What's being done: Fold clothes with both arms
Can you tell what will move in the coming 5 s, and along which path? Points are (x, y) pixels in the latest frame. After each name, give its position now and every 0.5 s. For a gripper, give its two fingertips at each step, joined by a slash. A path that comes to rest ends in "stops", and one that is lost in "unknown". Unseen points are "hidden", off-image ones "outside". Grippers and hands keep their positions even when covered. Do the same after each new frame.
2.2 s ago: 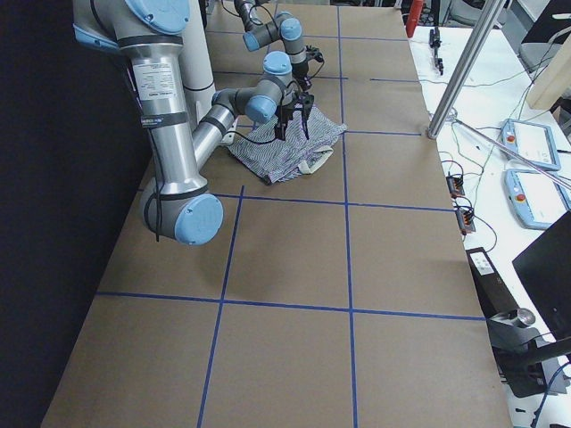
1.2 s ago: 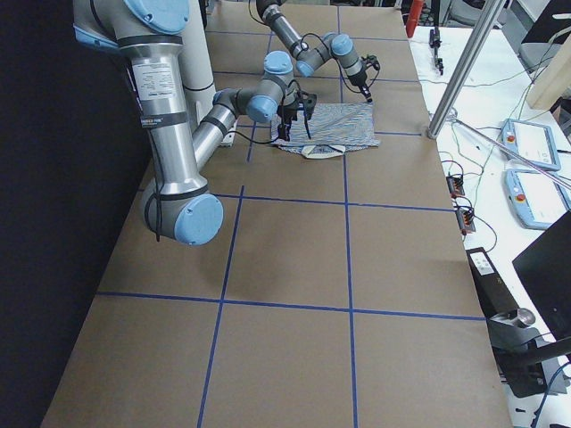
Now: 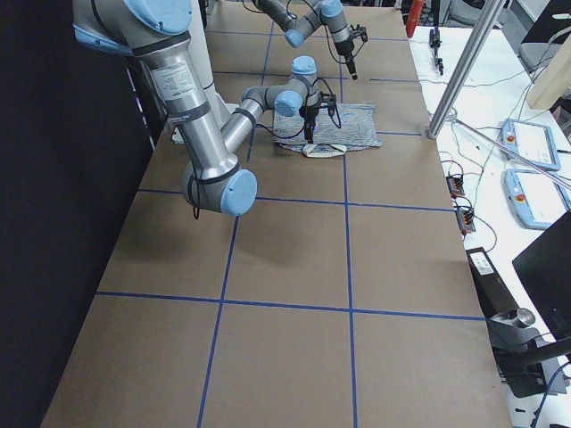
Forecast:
robot's left gripper: (353, 72)/(355, 81) (335, 63)/(335, 72) (331, 64)/(331, 73) (330, 64)/(330, 73) (329, 65)/(329, 74) (326, 68)/(326, 77) stops
robot's right gripper: (313, 127)/(310, 143) (300, 129)/(301, 141) (290, 135)/(293, 145) (289, 140)/(293, 149) (292, 144)/(297, 152) (289, 153)/(295, 161) (295, 134)/(301, 143) (294, 135)/(300, 144) (292, 141)/(298, 150) (297, 145)/(303, 154) (300, 153)/(306, 163)

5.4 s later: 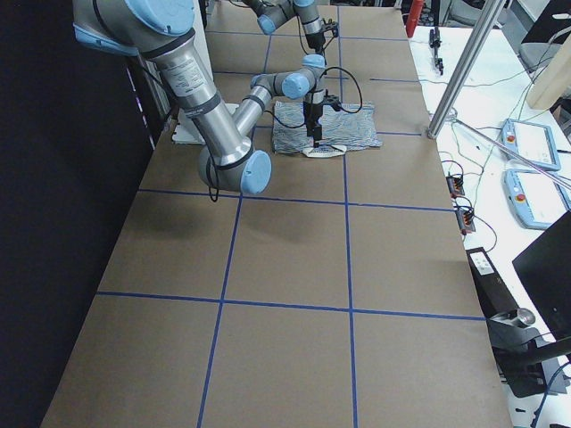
robot's left gripper: (324, 67)/(324, 76) (324, 66)/(324, 75) (324, 66)/(324, 75) (324, 66)/(324, 75) (324, 66)/(324, 75) (316, 74)/(319, 82) (279, 95)/(287, 105) (273, 101)/(281, 112) (274, 103)/(281, 113) (275, 105)/(282, 114) (278, 108)/(281, 113)
robot's right gripper: (310, 137)/(316, 147) (320, 136)/(327, 146) (322, 143)/(329, 153) (333, 162)/(341, 172) (342, 151)/(350, 162) (343, 125)/(349, 139) (327, 122)/(329, 138) stops

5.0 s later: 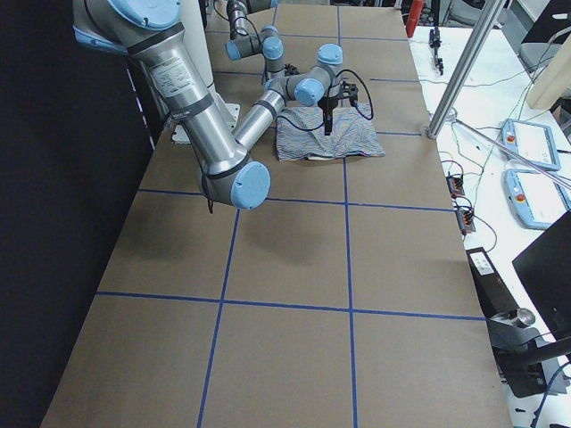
striped shirt with white collar: (328, 134) (327, 132) (327, 130) (326, 130) (325, 130) (325, 130) (325, 130) (325, 130) (324, 130) (319, 129) (309, 128)
robot's left gripper: (278, 108)/(281, 113) (280, 110)/(280, 110) (279, 101)/(279, 101) (277, 99)/(278, 100) (277, 100)/(277, 100) (277, 100)/(277, 101) (277, 100)/(277, 100) (277, 100)/(277, 100) (277, 100)/(277, 101) (268, 103)/(268, 103) (254, 99)/(254, 100)
robot's right gripper: (325, 118)/(327, 135) (325, 119)/(327, 135) (317, 117)/(314, 134) (297, 119)/(285, 131) (282, 129)/(268, 140) (284, 135)/(270, 145) (285, 138)/(271, 147) (280, 141)/(276, 144) (278, 141)/(277, 142) (273, 134)/(272, 135) (256, 130)/(255, 130)

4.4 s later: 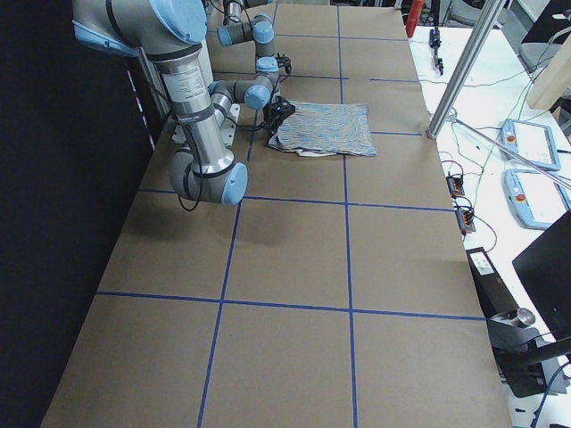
striped shirt with white collar: (320, 129) (311, 128) (303, 127) (312, 127) (319, 127) (325, 127) (329, 127) stops
robot's left gripper: (271, 102)/(271, 102) (254, 101)/(254, 101) (262, 96)/(262, 96) (287, 99)/(287, 99) (300, 99)/(301, 99) (321, 95)/(321, 96) (340, 93)/(343, 96) (345, 83)/(351, 91) (342, 77)/(348, 85) (349, 63)/(353, 71) (349, 59)/(353, 68)
robot's right gripper: (275, 136)/(274, 137) (257, 130)/(257, 130) (262, 128)/(261, 128) (289, 124)/(289, 125) (307, 125)/(307, 126) (328, 124)/(327, 125) (354, 133)/(351, 137) (369, 126)/(361, 141) (358, 117)/(354, 132) (332, 106)/(334, 119) (333, 113)/(337, 124)

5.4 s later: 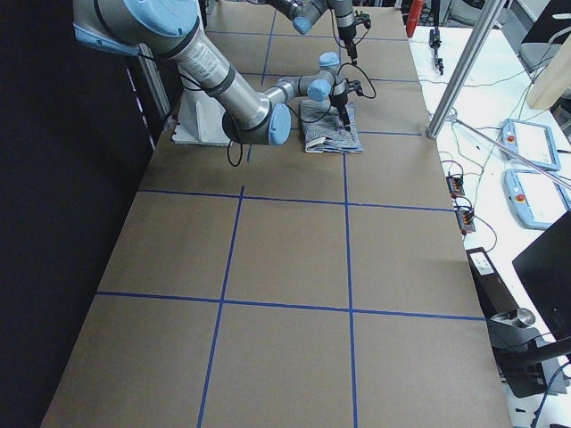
robot's left gripper: (350, 58)/(354, 66) (350, 57)/(354, 66) (356, 45)/(359, 55) (361, 6)/(358, 16) outside outside outside stops
robot's right gripper: (343, 119)/(348, 130) (362, 117)/(367, 128) (381, 126)/(389, 139) (389, 180)/(401, 201) (356, 247)/(365, 277) (333, 270)/(338, 302) (325, 276)/(330, 307) (326, 276)/(331, 308) (328, 274)/(331, 306) (332, 272)/(332, 304) (333, 272)/(333, 304)

